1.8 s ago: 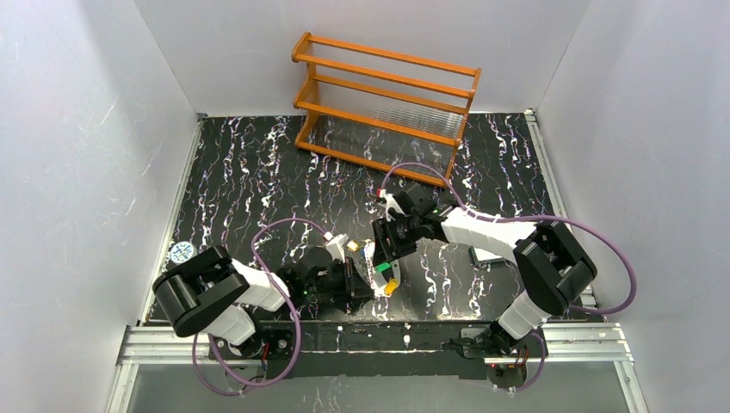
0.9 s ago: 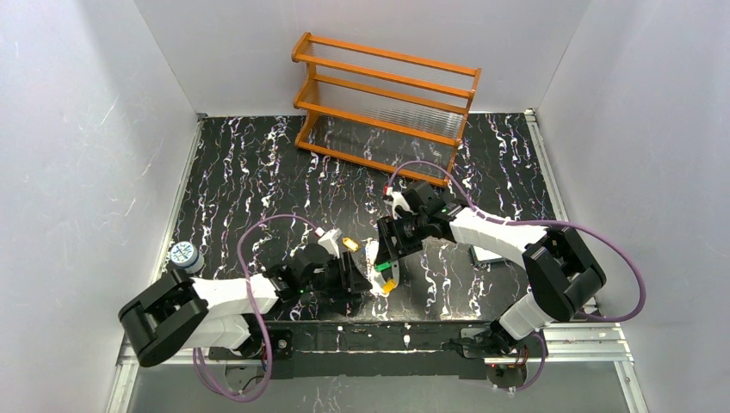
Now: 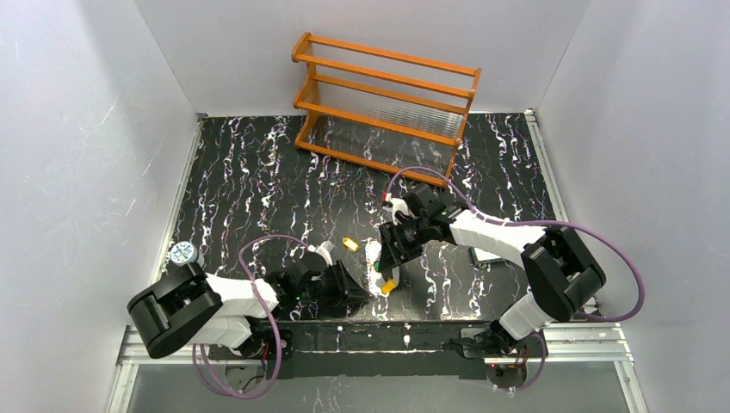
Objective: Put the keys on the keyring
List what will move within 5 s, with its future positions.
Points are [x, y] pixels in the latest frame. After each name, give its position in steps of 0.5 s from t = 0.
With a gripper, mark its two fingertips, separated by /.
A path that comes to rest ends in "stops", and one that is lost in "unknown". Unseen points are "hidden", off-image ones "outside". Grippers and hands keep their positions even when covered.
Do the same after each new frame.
robot's left gripper: [363, 298]/[368, 294] [368, 296]/[372, 292] [360, 292]/[362, 288] [363, 291]/[368, 284] [367, 292]/[371, 287] [368, 290]/[370, 287] [365, 287]/[366, 286] [354, 265]/[355, 265] [341, 255]/[342, 255] [339, 242]/[345, 244] [330, 273]/[343, 271]
robot's right gripper: [379, 268]/[390, 265] [379, 269]/[390, 265] [379, 269]/[391, 265] [379, 269]/[391, 265] [379, 269]/[391, 265] [379, 269]/[391, 265] [379, 269]/[391, 265] [374, 262]/[385, 258] [371, 248]/[382, 244] [366, 230]/[379, 219] [365, 250]/[372, 247]

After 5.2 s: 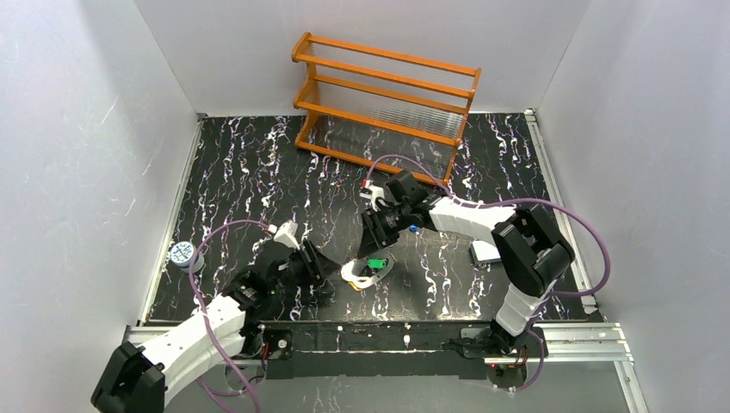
metal keyring with tagged keys: [367, 267] [367, 267] [367, 267] [368, 267] [365, 264] [361, 258] [354, 250] [350, 250] stops
robot's left gripper: [328, 270]/[339, 265] [309, 258]/[321, 252] [294, 255]/[310, 248] [290, 252]/[307, 246] [287, 249]/[304, 244] [312, 235]/[324, 235] [331, 226]/[338, 231] [334, 224]/[340, 231] [339, 226]/[342, 231] [343, 225]/[344, 227] [346, 226]/[347, 228]
robot's right gripper: [357, 256]/[364, 253] [335, 252]/[341, 248] [333, 270]/[339, 264] [337, 273]/[338, 271] [335, 270]/[335, 270] [341, 233]/[341, 233] [346, 226]/[346, 226] [344, 222]/[344, 222] [343, 223]/[343, 223] [343, 224]/[343, 224] [348, 220]/[353, 198]

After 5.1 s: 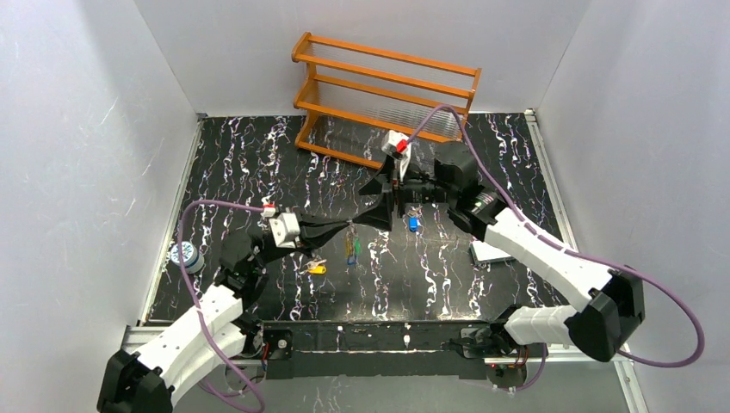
metal keyring with tagged keys: [351, 244] [349, 243] [352, 236] [355, 231] [349, 230] [344, 227] [351, 232] [361, 244] [365, 253] stops
robot's left gripper: [348, 219]/[349, 221] [343, 214]/[344, 216] [346, 217]/[346, 219] [346, 214]/[347, 216] [342, 207]/[343, 209] [342, 205]/[343, 206] [343, 206]/[345, 209] [328, 202]/[345, 244] [328, 212]/[345, 253] [337, 214]/[349, 252] [334, 212]/[349, 247]
robot's right gripper: [352, 217]/[357, 192] [365, 233]/[367, 203] [349, 230]/[349, 215] [347, 229]/[349, 203] [351, 207]/[355, 191] [345, 207]/[346, 199] [345, 207]/[345, 207] [360, 228]/[360, 228] [366, 242]/[366, 242] [366, 241]/[366, 241] [363, 233]/[363, 233]

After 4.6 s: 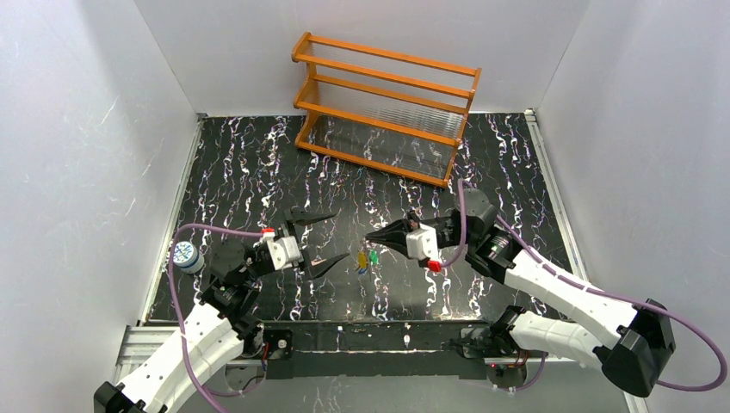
metal keyring with tagged keys: [366, 257] [363, 252] [358, 239] [360, 241] [360, 244] [358, 247] [357, 255] [361, 269] [368, 275] stops
robot's left gripper: [336, 214]/[349, 251] [334, 212]/[348, 246] [336, 210]/[348, 238] [340, 212]/[345, 222] [348, 214]/[351, 224] [339, 212]/[350, 235] [311, 209]/[339, 225] [304, 229]/[334, 229] [319, 256]/[344, 250] [345, 272]/[358, 267] [347, 275]/[359, 272]
robot's right gripper: [365, 238]/[365, 238] [363, 231]/[363, 231] [356, 219]/[356, 219] [355, 222]/[355, 222] [355, 226]/[355, 226] [358, 227]/[358, 227] [353, 238]/[353, 238] [362, 285]/[362, 285] [372, 274]/[388, 255] [388, 268]/[402, 264] [381, 285]/[387, 283]

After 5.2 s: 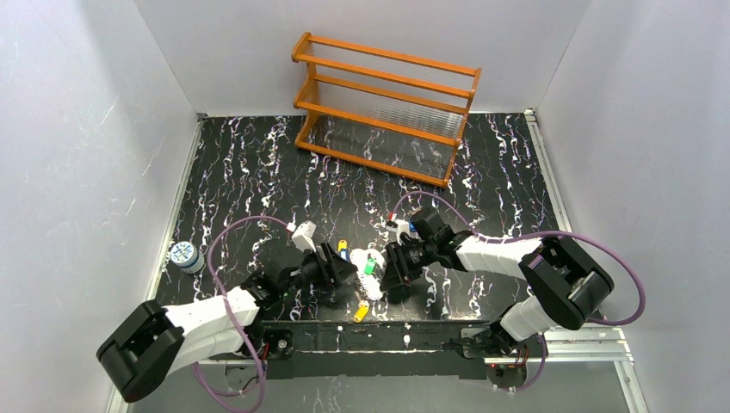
robot's left gripper: [344, 269]/[356, 266] [328, 258]/[345, 259] [328, 256]/[344, 258] [329, 258]/[345, 260] [329, 258]/[345, 260] [329, 257]/[345, 260] [337, 250]/[350, 260] [352, 254]/[357, 269] [360, 262]/[362, 271] [361, 262]/[361, 264] [351, 253]/[351, 255]
robot's right gripper: [380, 287]/[385, 285] [368, 266]/[372, 263] [357, 282]/[362, 274] [355, 278]/[361, 268] [354, 278]/[357, 272] [356, 272]/[356, 272] [356, 264]/[356, 264] [361, 266]/[361, 266] [360, 268]/[360, 268] [360, 260]/[365, 248] [363, 248]/[367, 235]

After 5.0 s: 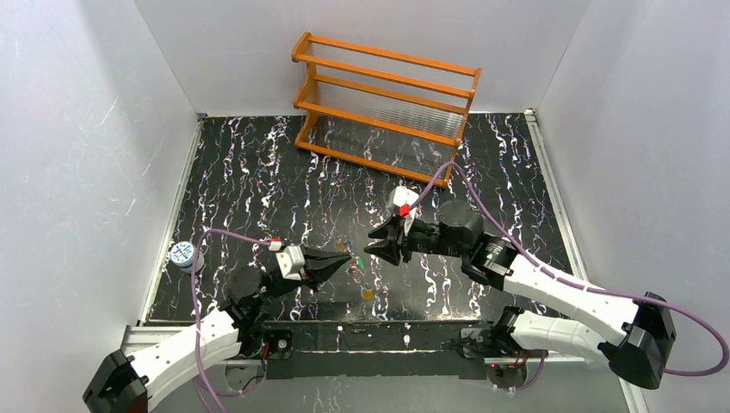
robot's left gripper: [351, 253]/[352, 255] [351, 254]/[352, 256] [353, 255]/[353, 257] [352, 249]/[357, 264] [354, 243]/[358, 255] [362, 250]/[364, 260] [366, 257]/[367, 260] [362, 258]/[362, 259] [355, 251]/[356, 254] stops
robot's right gripper: [363, 248]/[367, 235] [361, 258]/[362, 245] [355, 260]/[355, 260] [358, 256]/[358, 256] [366, 261]/[366, 261] [366, 264]/[366, 264] [366, 263]/[366, 263] [368, 259]/[371, 239] [362, 250]/[362, 242] [355, 258]/[355, 250] [354, 253]/[354, 253]

